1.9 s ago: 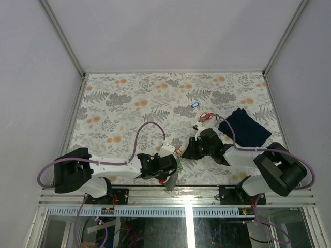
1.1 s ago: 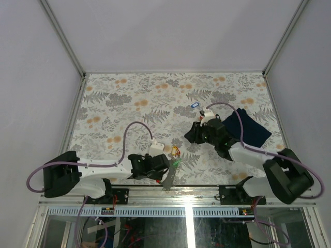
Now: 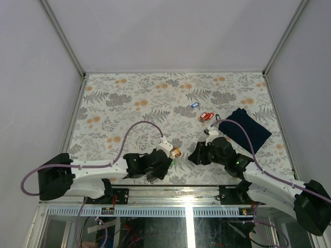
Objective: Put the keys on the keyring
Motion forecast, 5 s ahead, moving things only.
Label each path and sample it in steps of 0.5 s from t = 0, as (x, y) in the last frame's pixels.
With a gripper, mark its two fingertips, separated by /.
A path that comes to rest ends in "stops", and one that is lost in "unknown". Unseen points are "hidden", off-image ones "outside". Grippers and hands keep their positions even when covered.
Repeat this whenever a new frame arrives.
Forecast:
metal keyring holder with red handle: (158, 169) (159, 170) (162, 169) (163, 164) (158, 150) (162, 149) (165, 144) (166, 139) (166, 135) (168, 132) (171, 129)
key with green tag: (173, 163) hidden (177, 167) (179, 169) (160, 164) (167, 160) (174, 154) (178, 147) (180, 139) (182, 137) (185, 136)
key with yellow tag: (176, 153) hidden hidden (181, 165) (164, 165) (171, 162) hidden hidden hidden hidden hidden
robot's left gripper: (160, 167)/(167, 172) (165, 168)/(170, 172) (168, 169)/(168, 169) (167, 153)/(167, 153) (162, 140)/(162, 140) (165, 139)/(165, 139) (166, 133)/(167, 133) (167, 128)/(167, 128) (167, 124)/(167, 124) (167, 118)/(167, 118) (169, 116)/(169, 116)
robot's right gripper: (189, 158)/(194, 157) (190, 157)/(196, 156) (190, 157)/(196, 155) (194, 148)/(200, 147) (196, 140)/(200, 138) (190, 145)/(193, 141) (188, 146)/(191, 139) (189, 140)/(194, 130) (194, 126)/(199, 121) (192, 122)/(196, 120) (185, 120)/(189, 119)

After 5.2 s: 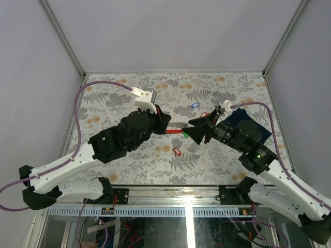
metal keyring holder with red handle: (172, 128) (175, 129) (176, 130) (176, 129) (180, 120) (183, 114) (183, 118) (182, 121) stops
key with green tag: (186, 135) (187, 138) hidden hidden hidden (198, 135) (200, 138) (200, 140) stops
robot's left gripper: (170, 116)/(170, 116) (174, 116)/(174, 116) (177, 118)/(177, 118) (174, 115)/(180, 117) (149, 115)/(163, 120) (157, 114)/(172, 125) (165, 117)/(171, 123) (165, 112)/(171, 118) (166, 110)/(170, 114) (166, 111)/(166, 111) (166, 114)/(166, 114)
robot's right gripper: (183, 128)/(189, 121) (181, 141)/(185, 126) (178, 137)/(180, 131) (178, 133)/(179, 132) (187, 126)/(188, 125) (190, 124)/(191, 123) (191, 128)/(192, 126) (190, 131)/(191, 129) stops

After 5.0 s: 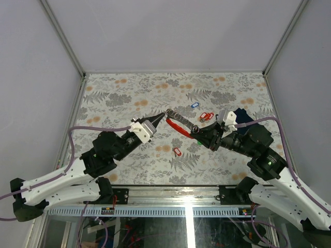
robot's left gripper: (166, 114)/(166, 115) (165, 117)/(165, 117) (166, 121)/(166, 121) (157, 123)/(164, 129) (150, 127)/(154, 125) (160, 124)/(162, 119) (168, 121)/(167, 116) (167, 118)/(165, 114) (164, 116)/(162, 113) (163, 115)/(163, 115) (160, 116)/(160, 116)

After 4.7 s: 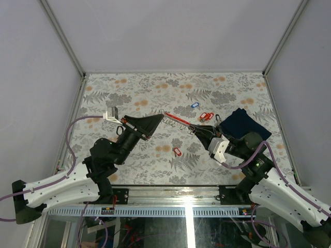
metal keyring holder with red handle: (179, 121) (178, 124) (172, 126) (165, 127) (165, 142) (162, 152) (166, 156) (170, 160) (172, 164) (170, 151) (170, 151)
key with green tag: hidden hidden hidden (172, 148) hidden hidden hidden (175, 183) (183, 189) hidden (173, 179)
key with yellow tag: hidden hidden hidden hidden hidden hidden hidden hidden (182, 188) hidden (170, 177)
robot's left gripper: (163, 115)/(163, 115) (160, 117)/(160, 117) (160, 116)/(160, 116) (166, 116)/(166, 116) (172, 140)/(172, 140) (171, 152)/(171, 152) (172, 154)/(172, 154) (173, 155)/(173, 155) (173, 155)/(173, 155) (165, 152)/(164, 160) (166, 144)/(167, 150)
robot's right gripper: (189, 127)/(189, 126) (188, 129)/(188, 128) (189, 135)/(190, 130) (193, 143)/(196, 132) (183, 147)/(184, 136) (181, 150)/(181, 141) (177, 152)/(178, 143) (173, 154)/(173, 146) (170, 152)/(170, 152) (175, 146)/(175, 146) (175, 146)/(175, 146)

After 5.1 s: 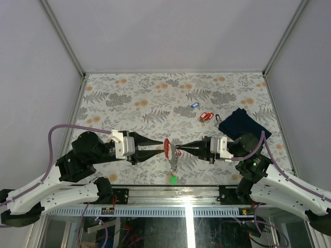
metal keyring holder with red handle: (171, 153) (172, 157) (178, 144) (178, 153) (176, 154) (175, 157) (176, 157) (177, 157) (177, 157) stops
key with green tag: (173, 179) (180, 184) (179, 154) (181, 184) hidden (170, 185) (171, 185) (172, 183) (174, 182) (176, 180) (179, 176)
robot's left gripper: (165, 145)/(165, 150) (164, 144)/(164, 148) (167, 142)/(168, 149) (176, 143)/(177, 149) (177, 146)/(177, 152) (180, 150)/(180, 152) (181, 149)/(181, 149) (181, 151)/(181, 151) (180, 150)/(180, 152) (178, 147)/(178, 154) (181, 148)/(181, 153)
robot's right gripper: (176, 146)/(176, 146) (173, 147)/(173, 147) (179, 144)/(179, 144) (179, 151)/(179, 151) (177, 150)/(177, 150) (178, 150)/(178, 150) (179, 150)/(179, 150) (179, 151)/(179, 150) (179, 151)/(179, 151) stops

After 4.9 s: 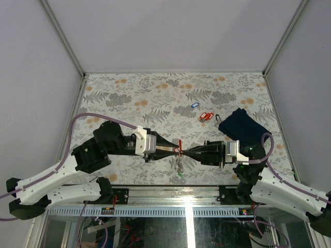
robot's left gripper: (180, 148)/(180, 153) (181, 150)/(181, 151) (181, 151)/(181, 151) (181, 151)/(181, 152) (181, 152)/(181, 152) (175, 148)/(175, 155) (174, 146)/(174, 154) (179, 147)/(179, 153) (179, 148)/(179, 153) stops
robot's right gripper: (181, 152)/(181, 152) (180, 151)/(180, 151) (181, 152)/(182, 150) (182, 151)/(182, 150) (182, 151)/(182, 151) (182, 148)/(182, 148) (182, 147)/(182, 147) (182, 150)/(182, 150) (180, 150)/(180, 150) (180, 151)/(180, 151) (184, 149)/(185, 143)

